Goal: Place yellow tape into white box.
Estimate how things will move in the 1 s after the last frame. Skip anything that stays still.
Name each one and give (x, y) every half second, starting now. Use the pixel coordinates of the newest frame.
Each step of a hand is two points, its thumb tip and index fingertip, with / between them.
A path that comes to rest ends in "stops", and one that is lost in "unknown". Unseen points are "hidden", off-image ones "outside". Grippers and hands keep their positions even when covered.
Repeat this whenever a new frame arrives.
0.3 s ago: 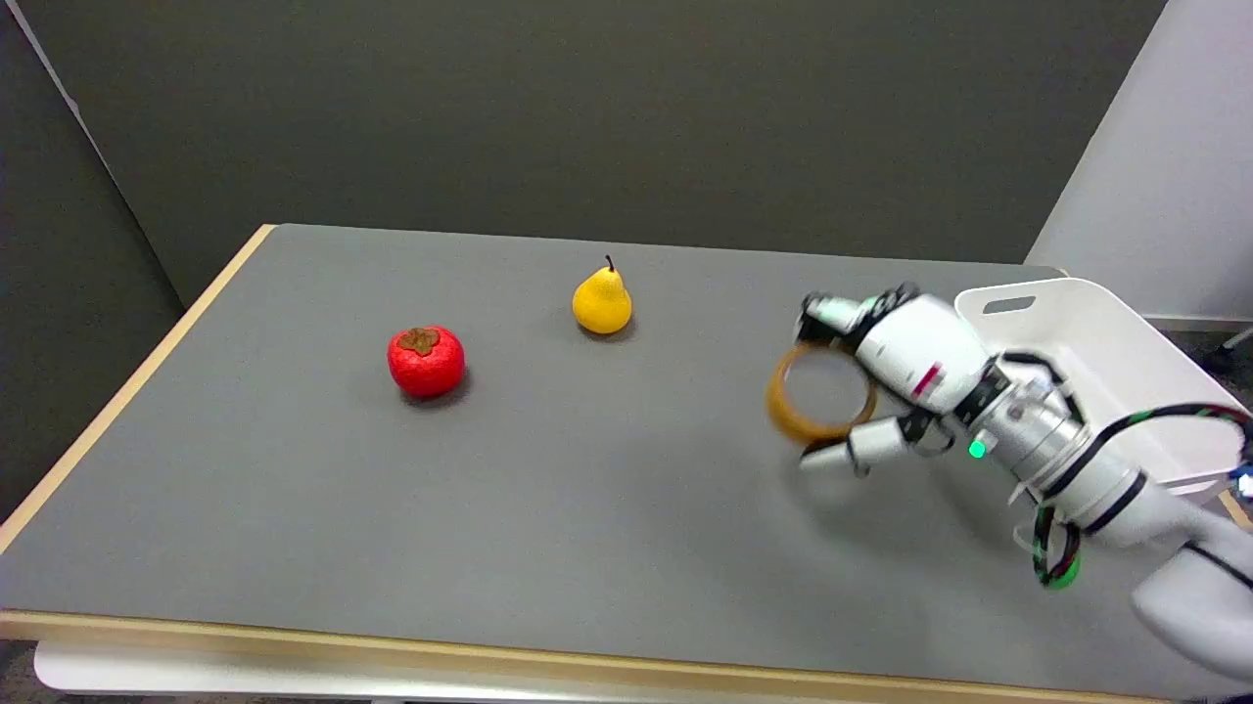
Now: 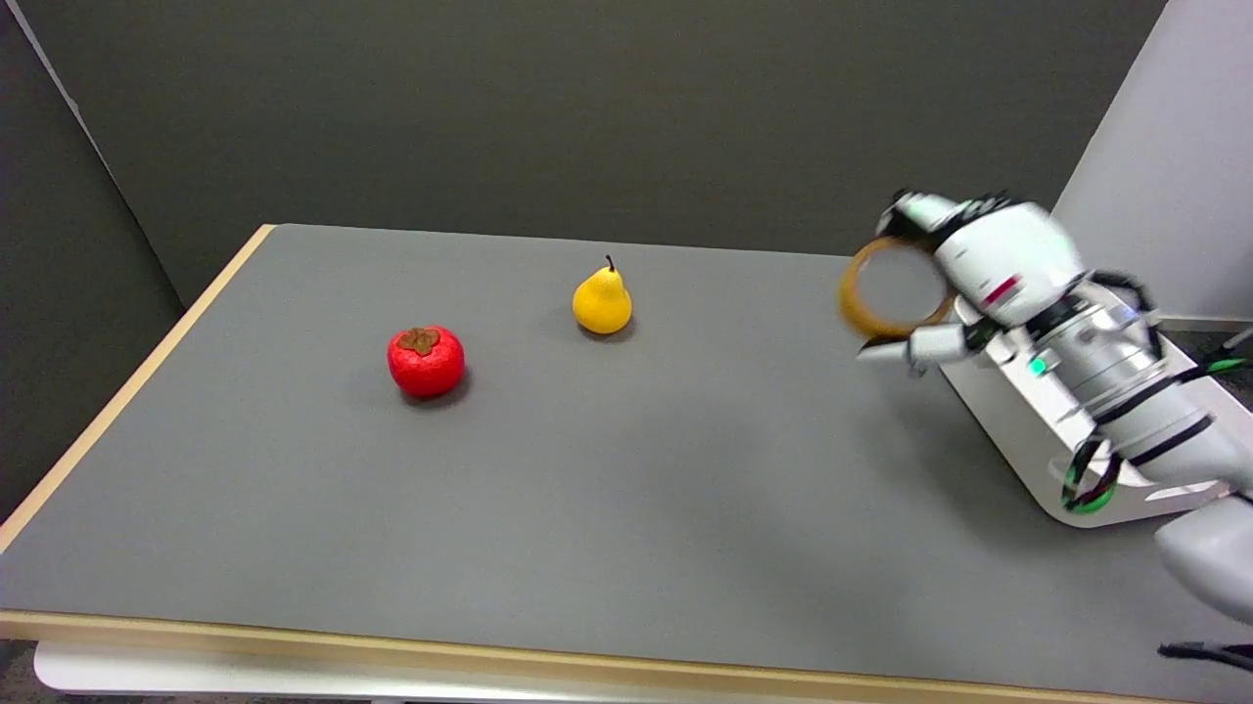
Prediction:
yellow tape roll: (897, 289) (1047, 233) (1094, 299)
white robot hand: (859, 354)/(883, 233) (993, 286)/(1063, 180) (1032, 340)/(1118, 254)

